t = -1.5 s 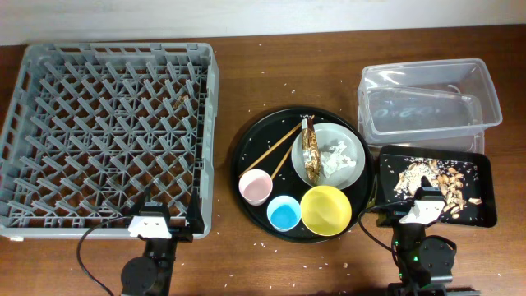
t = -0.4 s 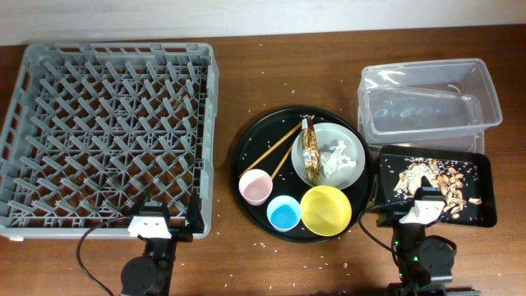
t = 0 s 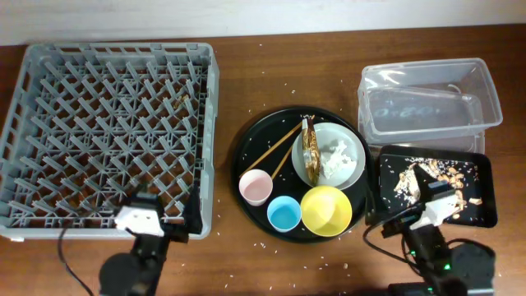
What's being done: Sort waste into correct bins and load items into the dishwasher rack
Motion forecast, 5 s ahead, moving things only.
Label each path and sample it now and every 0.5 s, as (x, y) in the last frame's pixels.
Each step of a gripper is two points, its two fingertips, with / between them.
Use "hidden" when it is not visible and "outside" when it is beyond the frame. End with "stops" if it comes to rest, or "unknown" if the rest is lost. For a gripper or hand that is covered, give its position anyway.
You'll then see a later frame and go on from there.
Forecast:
gold snack wrapper: (310, 152) (362, 132) (413, 112) (450, 118) (450, 118) (450, 118) hidden hidden (450, 118) hidden hidden
crumpled white tissue: (336, 160) (336, 160) (336, 160) (336, 160) (398, 102) (388, 107) hidden hidden hidden hidden hidden
pink cup: (256, 187) (256, 187) (256, 187) (256, 187) (256, 187) (256, 181) (259, 150) (256, 145) (252, 144) (174, 162) (75, 192)
robot's left gripper: (147, 179)/(194, 184) (171, 137)/(217, 142) (173, 137)/(218, 142) (173, 137)/(219, 143) (173, 137)/(219, 142) (148, 141)/(178, 124) (216, 141)/(222, 147) (259, 150)/(261, 163) (246, 138)/(246, 151) (246, 138)/(247, 147) (58, 214)/(77, 189)
robot's right gripper: (370, 180)/(416, 168) (300, 147)/(325, 144) (414, 79)/(427, 93) (327, 166)/(346, 167) (376, 100)/(401, 109) (260, 179)/(273, 174) (270, 127)/(270, 127) (262, 131)/(262, 131) (265, 129)/(265, 129) (270, 128)/(273, 111) (296, 141)/(324, 134)

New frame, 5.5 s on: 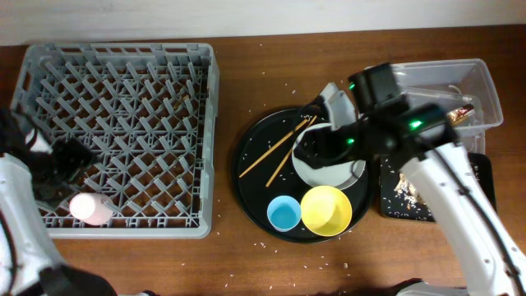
blue cup: (284, 213) (271, 160) (267, 139) (214, 164) (125, 206) (130, 210) stops
yellow bowl: (325, 210) (325, 210) (325, 210) (325, 210) (325, 210) (325, 210) (325, 210) (326, 207) (326, 203) (309, 207) (297, 211)
robot's left gripper: (74, 191)/(99, 160) (152, 126)/(180, 123) (257, 141)/(258, 150) (216, 141)/(231, 142) (108, 212)/(131, 197) (114, 225)/(152, 199) (120, 138)/(167, 130) (122, 144)/(169, 136) stops
robot's right gripper: (296, 157)/(320, 152) (295, 155)/(295, 155) (279, 126)/(279, 126) (307, 113)/(321, 101) (298, 138)/(329, 128) (300, 143)/(331, 134) (297, 202)/(318, 202) (305, 212)/(305, 212) (382, 163)/(382, 164) (274, 226)/(288, 219) (272, 185)/(313, 157)

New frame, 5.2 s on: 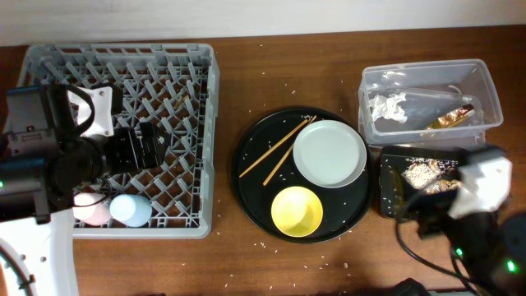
yellow bowl: (297, 211) (297, 211) (297, 211) (297, 211) (265, 180) (166, 126) (101, 118) (120, 127) (127, 131) stops
wooden chopstick: (273, 148) (273, 148) (273, 148) (273, 148) (273, 148) (273, 148) (273, 148) (273, 148) (267, 139) (245, 129) (199, 138)
light grey plate: (330, 154) (330, 154) (330, 154) (330, 154) (330, 154) (330, 154) (330, 154) (330, 154) (327, 150) (323, 145) (323, 145)
robot's left gripper: (122, 144)/(169, 136) (123, 144)/(169, 136) (143, 119)/(186, 115) (270, 188)/(284, 194) (264, 148)/(264, 148) (100, 121)/(100, 121) (93, 130)/(93, 130) (125, 146)/(153, 146) (256, 145)/(278, 155) (214, 116)/(214, 116) (192, 136)/(213, 137)
robot's right gripper: (387, 169)/(449, 152) (400, 176)/(446, 186) stops

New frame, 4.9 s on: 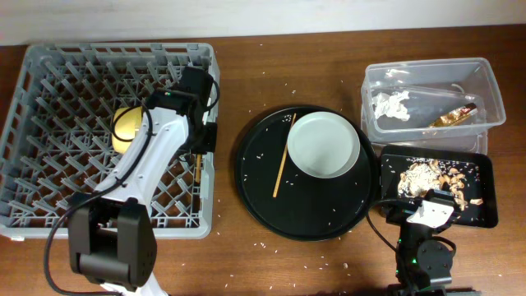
yellow bowl: (127, 131) (127, 131) (127, 131) (127, 131) (127, 131) (127, 131) (127, 131) (127, 131) (130, 131) (149, 137) (154, 138)
wooden chopstick: (284, 155) (284, 155) (284, 155) (245, 143) (196, 129) hidden hidden (199, 136) stops
light grey plate: (323, 145) (323, 145) (326, 146) (328, 148) (328, 149) (322, 146) (305, 137) hidden (97, 136) hidden (122, 136)
robot's left gripper: (194, 146)/(200, 146) (266, 174)/(281, 181) (272, 180)/(284, 185) (252, 144)/(252, 144) (183, 155)/(201, 156) (293, 160)/(309, 160) (240, 120)/(240, 120) (19, 117)/(19, 117) (41, 128)/(77, 123) (145, 147)/(205, 159) (109, 164)/(164, 164)

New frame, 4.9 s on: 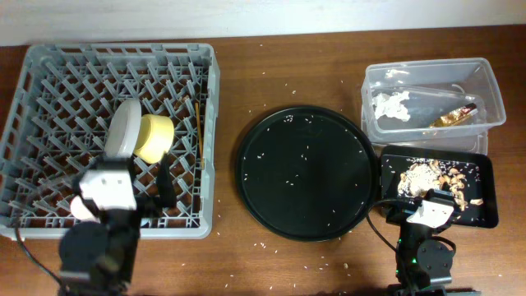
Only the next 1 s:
robot's left gripper: (105, 148)/(163, 149) (135, 188)/(180, 188) (135, 188)/(180, 188)

